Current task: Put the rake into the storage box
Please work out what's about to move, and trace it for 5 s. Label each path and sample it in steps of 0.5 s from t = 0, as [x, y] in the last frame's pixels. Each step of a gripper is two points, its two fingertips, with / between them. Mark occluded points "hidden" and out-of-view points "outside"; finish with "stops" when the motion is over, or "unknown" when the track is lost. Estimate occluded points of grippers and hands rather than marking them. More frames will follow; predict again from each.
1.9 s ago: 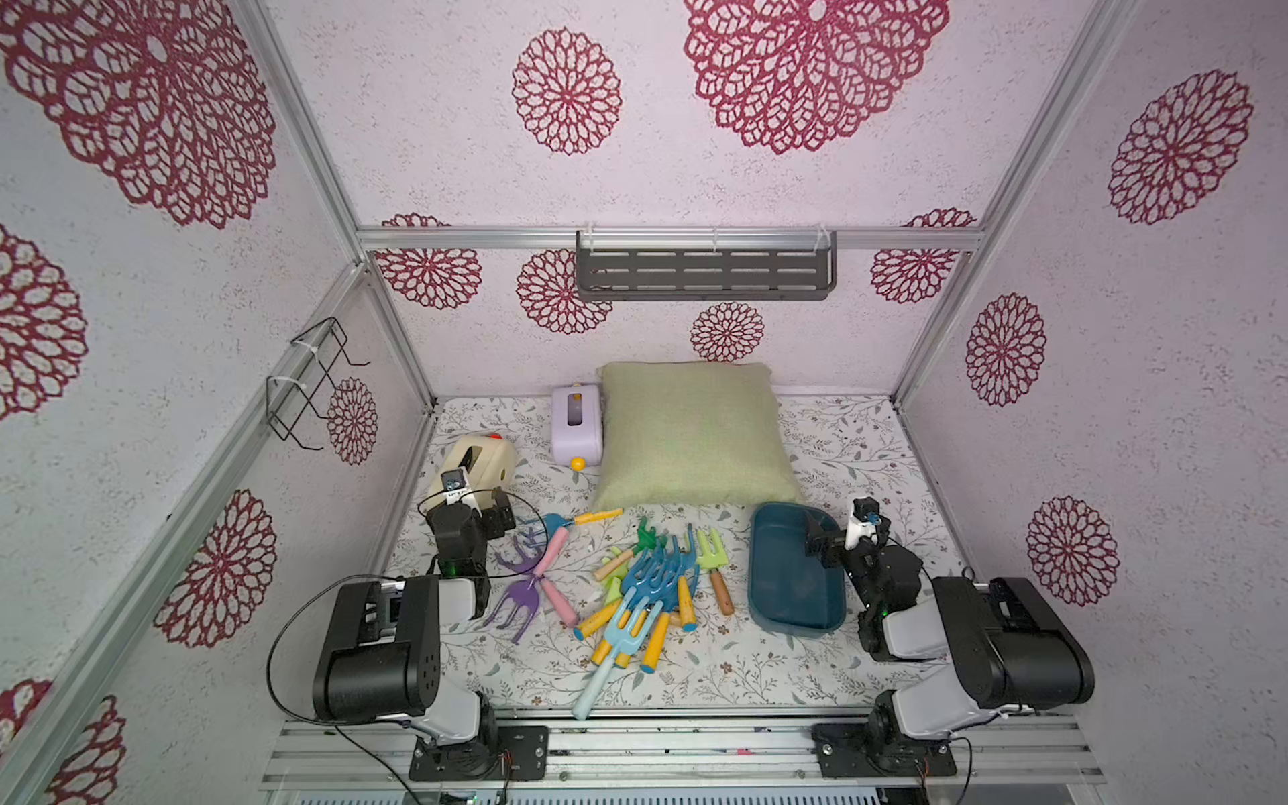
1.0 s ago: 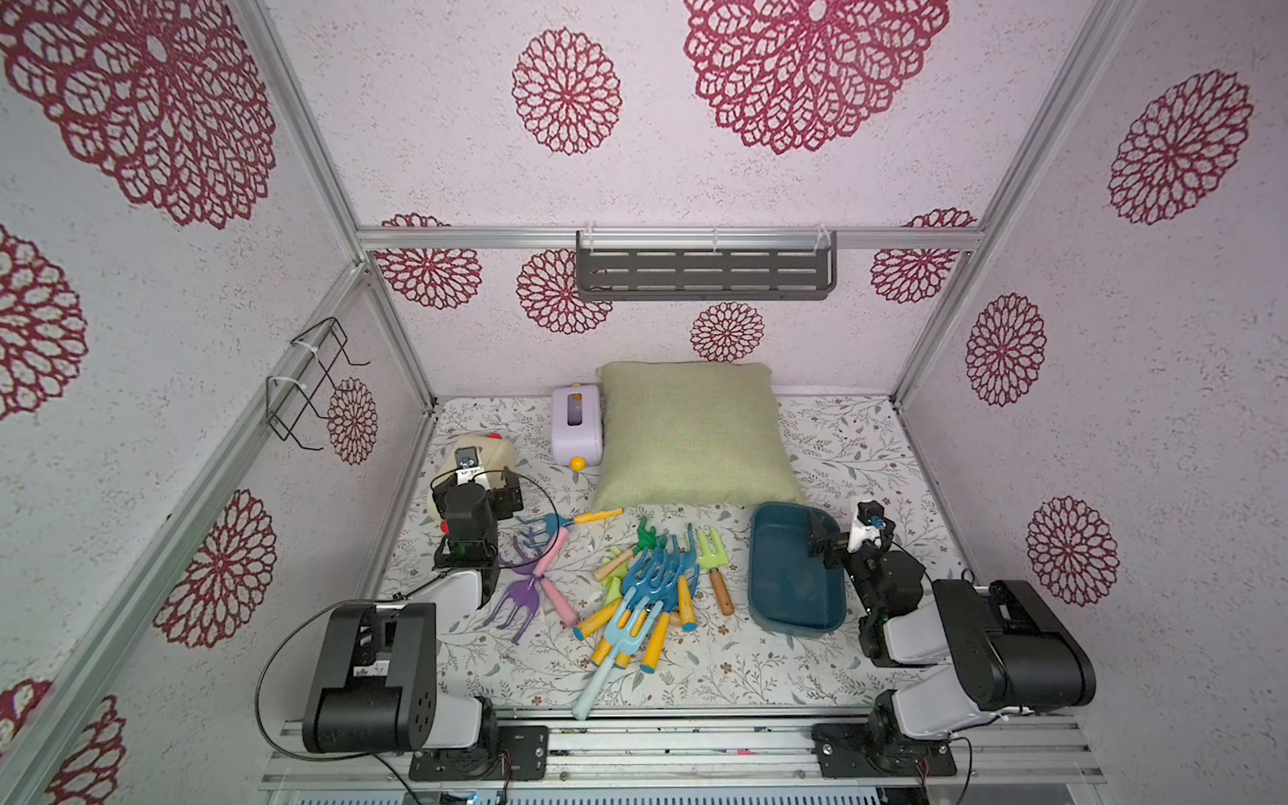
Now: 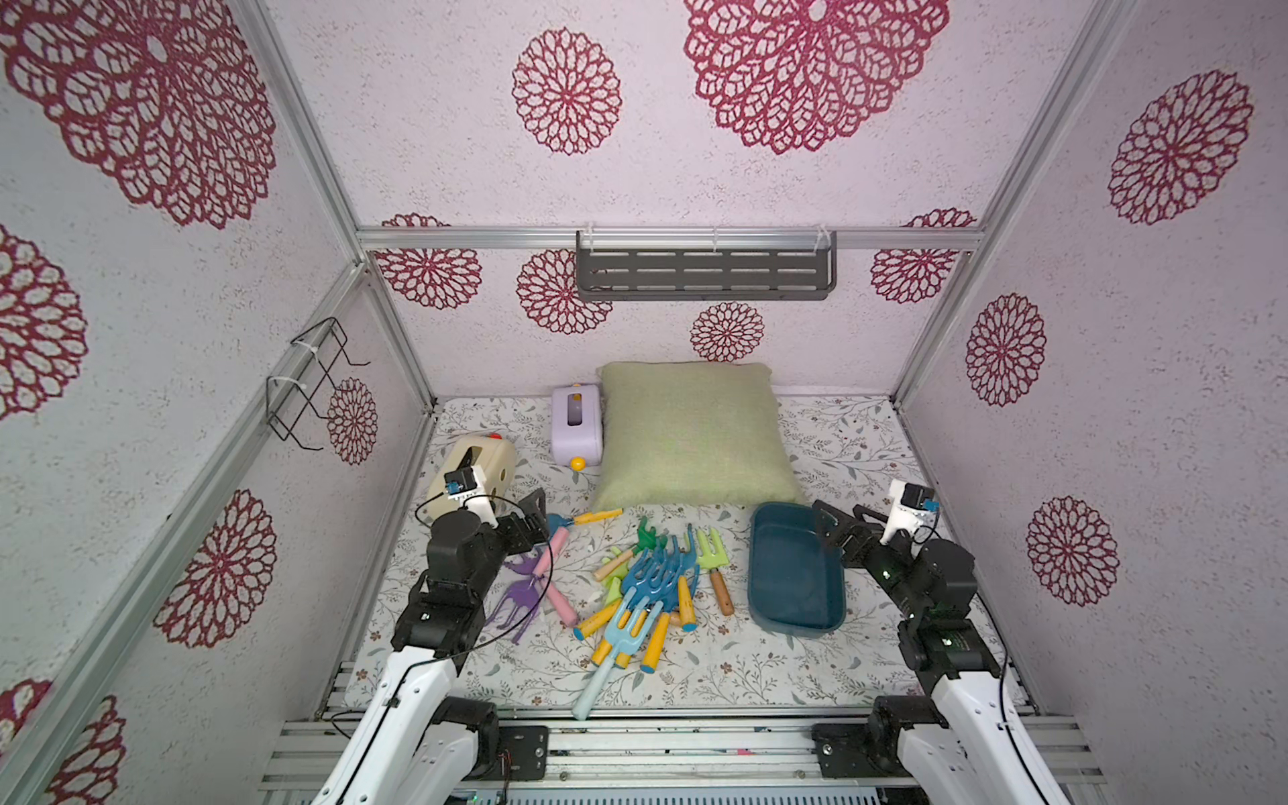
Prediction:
lime green fork with wooden handle: [717, 568] [717, 568] [717, 568] [717, 568] [714, 558] [738, 531] [793, 558] [789, 576] stops
robot's left gripper: [494, 504]/[543, 493] [482, 531]/[525, 509] [480, 532]/[523, 509] [482, 533]/[525, 510] [482, 533]/[525, 509] [495, 533]/[537, 511] [511, 532]/[553, 511] [557, 578]/[605, 562] [578, 605]/[629, 598] [578, 623]/[629, 617] [574, 640]/[630, 637]
robot's right gripper: [814, 503]/[852, 508] [732, 530]/[760, 528] [703, 567]/[727, 562] [713, 591]/[734, 585] [712, 582]/[724, 578] [742, 540]/[755, 539] [793, 574]/[807, 575] [769, 566]/[804, 569] [713, 593]/[743, 585] [693, 606]/[715, 599] [697, 600]/[708, 597]

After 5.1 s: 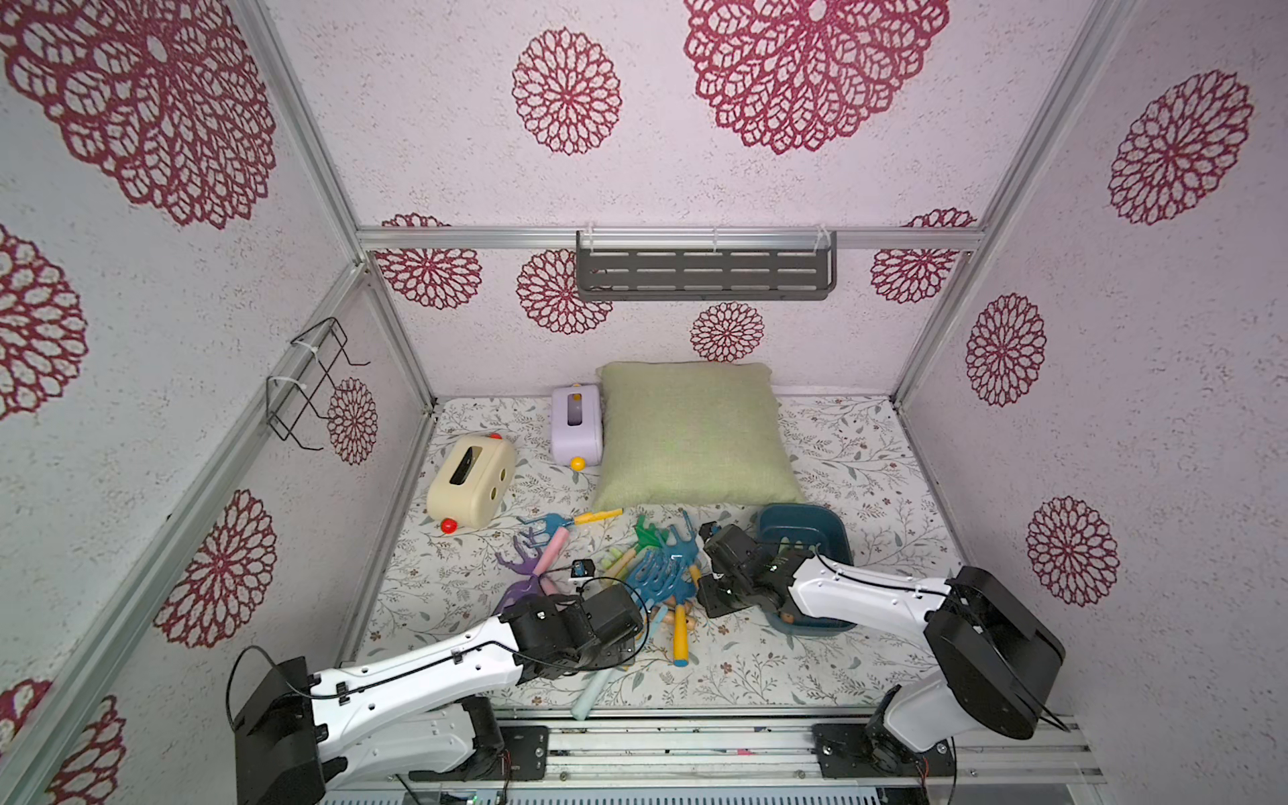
blue rake with yellow handle: [690, 566] [735, 532] [796, 545] [803, 576] [804, 576] [805, 576] [805, 576] [805, 576] [807, 577] [810, 581] hidden
pale blue garden fork: [616, 656] [616, 656] [616, 656] [617, 655] [622, 651] [643, 623] [727, 561] [795, 541] [805, 556] stops
robot's left gripper: [570, 644]/[627, 641] [579, 636]/[635, 635] [599, 653]/[644, 657] [581, 691]/[626, 695] [588, 691]/[621, 696] [617, 676]/[631, 681] [711, 605]/[726, 608] [794, 572]/[807, 572] [797, 576]/[827, 574] [744, 543]/[800, 544] [617, 556]/[672, 551]
robot's right gripper: [700, 598]/[711, 595] [739, 567]/[752, 566] [792, 584]/[805, 587] [786, 586]/[817, 595] [780, 569]/[816, 577] [776, 565]/[826, 576] [819, 548]/[874, 572] [852, 543]/[907, 574] [854, 545]/[909, 576] [815, 546]/[868, 563] [733, 586]/[771, 582]

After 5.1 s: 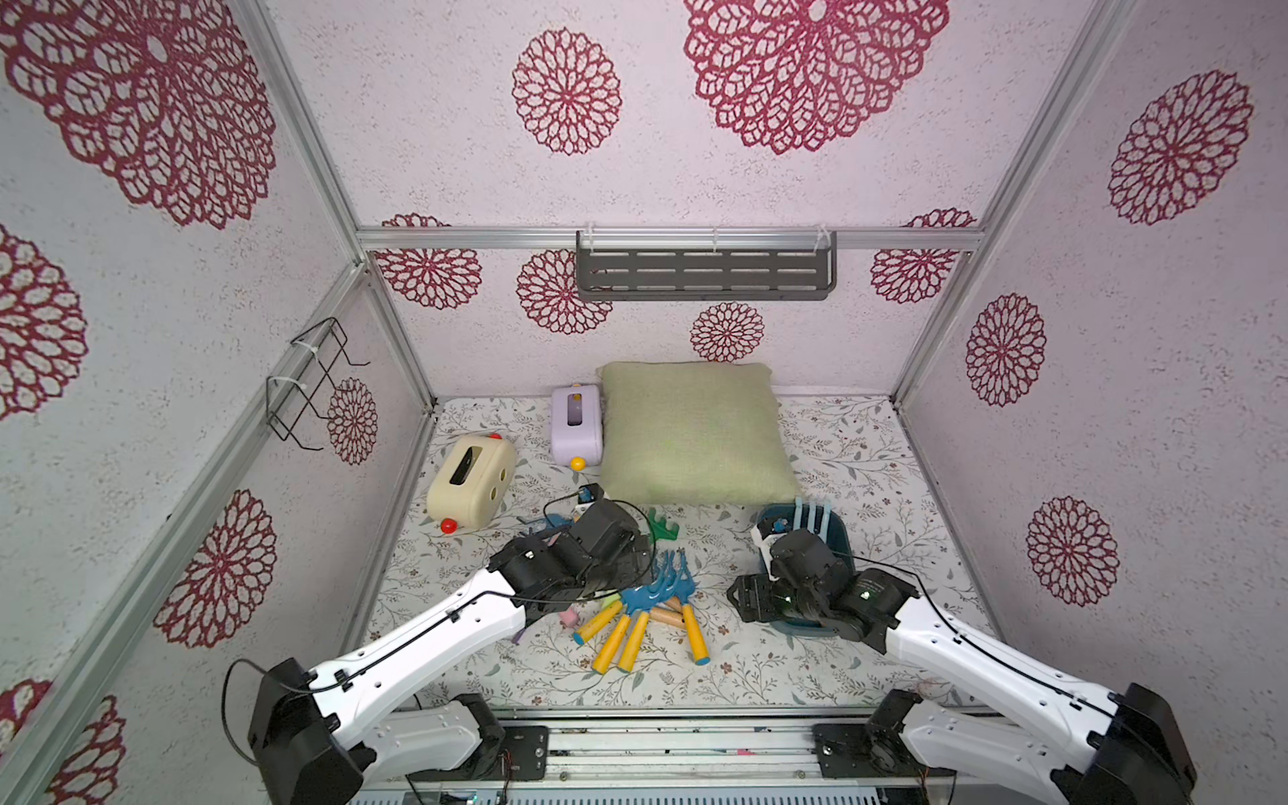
blue rake with yellow handle: [684, 606] [684, 606] [684, 606] [684, 606] [684, 606] [684, 606] [684, 606] [686, 605] [714, 591] [742, 583] [770, 575]
robot's left gripper: [595, 564]/[649, 556] [578, 575]/[631, 565] [572, 577]/[624, 566] [572, 578]/[624, 566] [573, 581]/[625, 569] [563, 590]/[616, 577] [565, 602]/[617, 590] [578, 615]/[629, 611] [613, 613]/[652, 614] [623, 627]/[658, 630] [632, 637]/[665, 643]
robot's right gripper: [729, 594]/[764, 589] [798, 542]/[822, 549] [795, 558]/[813, 563] [800, 561]/[811, 564] [789, 580]/[808, 584] [738, 581]/[767, 580] [691, 631]/[718, 623] [685, 631]/[703, 624] [716, 611]/[729, 608] [772, 570]/[785, 571] [788, 584]/[805, 586]

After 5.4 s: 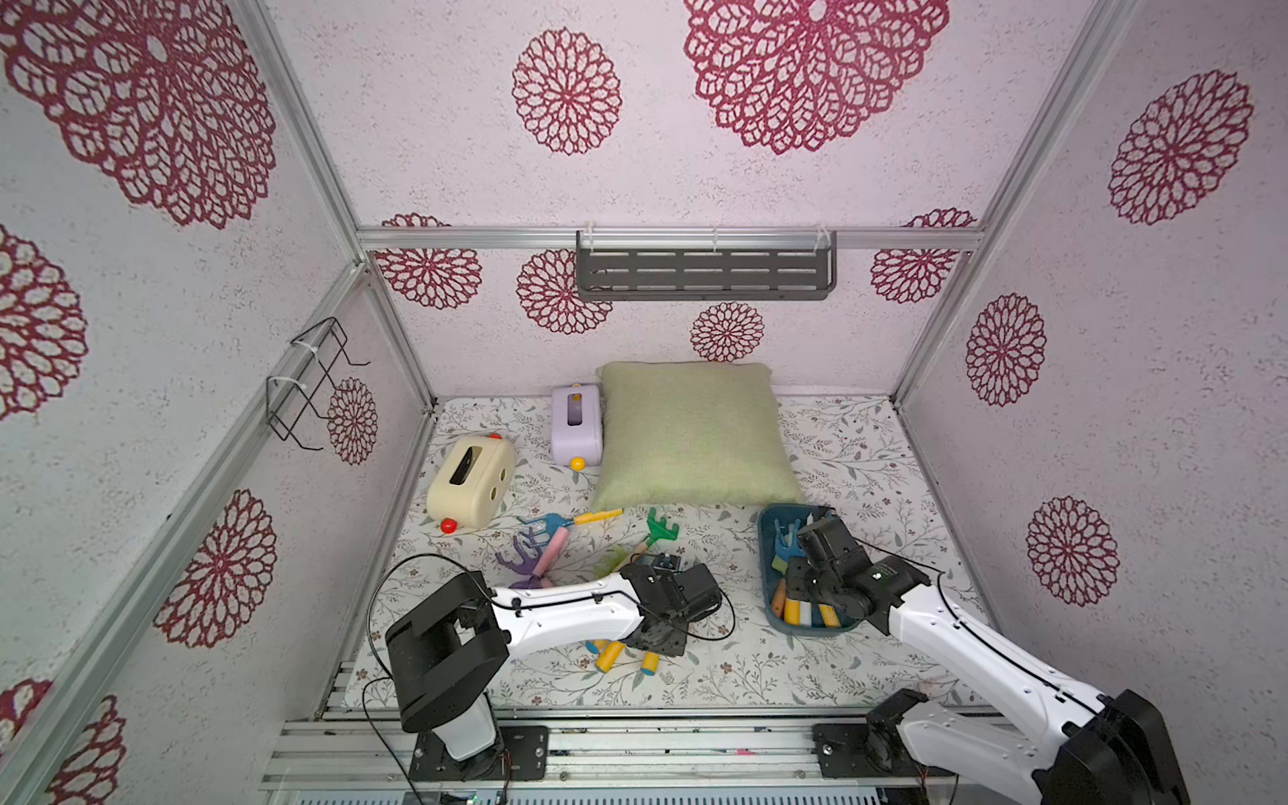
blue rake with yellow handle: [658, 614] [675, 607] [752, 572] [787, 563] stops
blue rake with yellow handle: [626, 608] [626, 608] [627, 608] [628, 608] [628, 608] [628, 608] hidden [628, 608] [628, 608] [630, 598] [665, 551]
blue rake with yellow handle: [634, 622] [634, 622] [634, 622] [634, 622] [634, 622] [634, 622] [634, 622] [638, 622] [640, 622] [638, 624] [677, 621]
robot's left gripper: [649, 636]/[668, 640] [667, 627]/[679, 630] [737, 585]/[749, 587] [781, 575]/[792, 576] [782, 564]/[806, 563] [747, 560]/[790, 561] [642, 597]/[698, 603] [587, 631]/[629, 633] [596, 637]/[624, 639] [610, 632]/[626, 633] [648, 586]/[664, 587]
robot's right gripper: [787, 575]/[812, 579] [782, 556]/[831, 566] [812, 546]/[866, 569] [849, 542]/[903, 577] [846, 546]/[899, 580] [812, 553]/[864, 575] [775, 563]/[819, 574] [767, 565]/[809, 575] [766, 564]/[808, 573] [767, 565]/[810, 573] [786, 561]/[832, 575]

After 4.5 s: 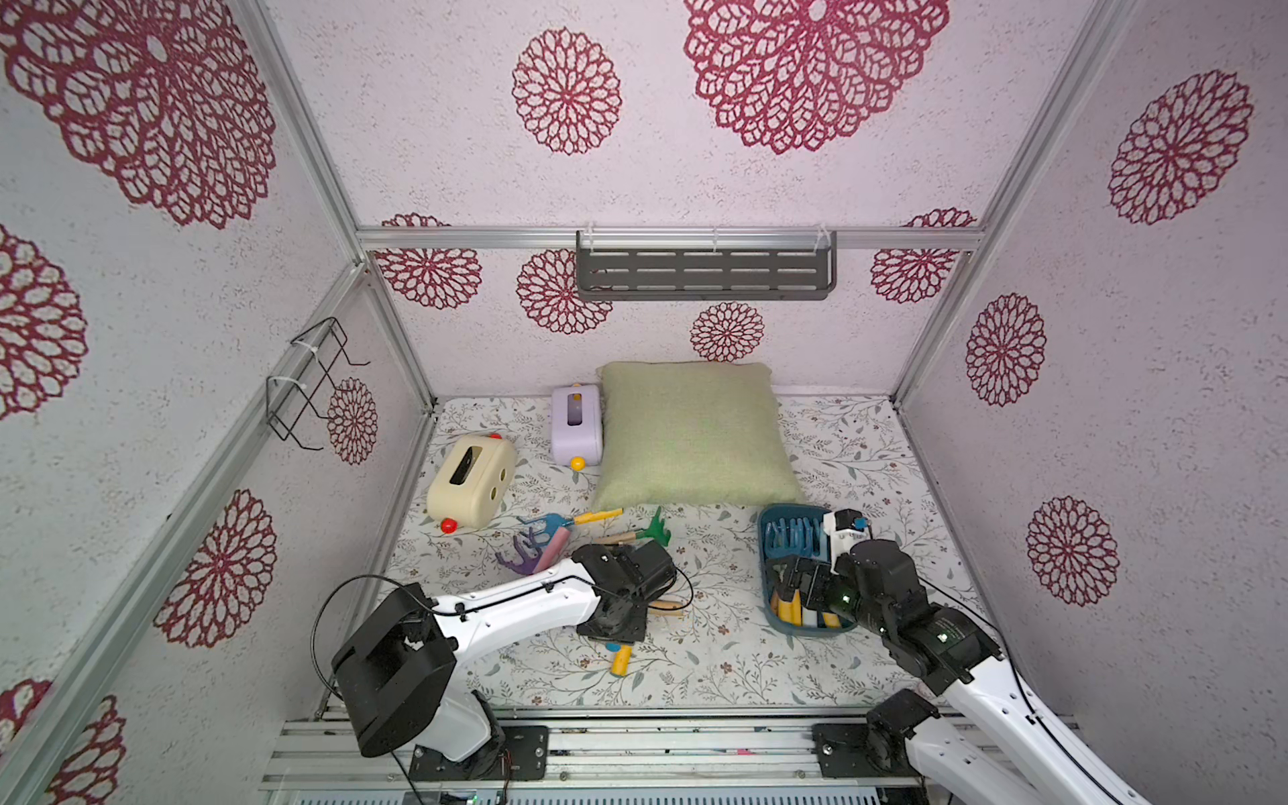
blue rake with yellow handle: [630, 598] [665, 551] [759, 535] [801, 544] [803, 551] stops
blue rake with yellow handle: [638, 624] [677, 621] [686, 626] [686, 626] [686, 626] [686, 626] [684, 622] [684, 622] [679, 620] [686, 596] [747, 552]
lime green claw rake with wooden handle: hidden hidden hidden hidden hidden hidden [630, 574] [629, 574] [623, 571] [610, 561] [604, 561]
robot's left gripper: [610, 632]/[626, 633] [648, 586]/[663, 587] [760, 570]/[776, 570] [805, 576]/[819, 575] [806, 578]/[847, 574] [693, 554]/[748, 549] [585, 568]/[635, 552] [550, 588]/[598, 567] stops
robot's right gripper: [767, 565]/[810, 573] [786, 561]/[832, 575] [850, 550]/[901, 585] [865, 558]/[917, 598] [856, 557]/[908, 594] [793, 560]/[836, 584] [723, 595]/[768, 608] [675, 618]/[714, 627] [652, 628]/[678, 634] [663, 629]/[676, 632] [729, 573]/[743, 576]

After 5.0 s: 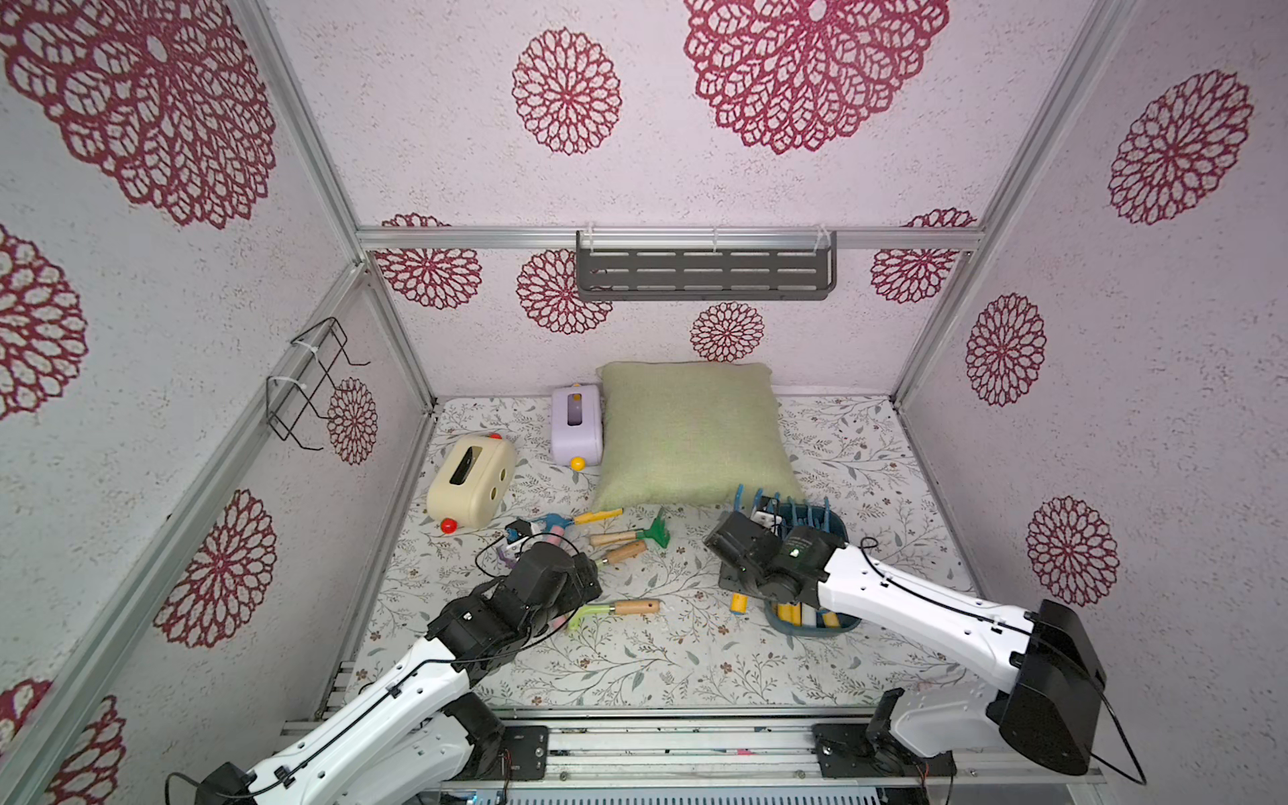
blue rake with yellow handle: [751, 549] [797, 549] [795, 566] stops
lime green rake with wooden handle: [614, 612] [614, 612] [614, 612] [614, 612] [614, 612] [614, 612] [614, 612] [614, 612] [614, 612] [614, 607] [647, 578]
robot's left gripper: [547, 588]/[595, 566] [554, 583]/[601, 562] [555, 583]/[602, 562] [555, 583]/[603, 561] [558, 581]/[605, 560] [559, 581]/[607, 560] [523, 586]/[568, 556] [493, 600]/[533, 561] stops
robot's right gripper: [736, 571]/[749, 574] [788, 568]/[802, 569] [790, 554]/[833, 560] [810, 557]/[836, 563] [811, 579]/[823, 582] [800, 580]/[825, 587] [735, 561]/[775, 559] [647, 604]/[673, 578] [625, 627]/[643, 595] [632, 620]/[638, 608] [664, 616]/[673, 604]

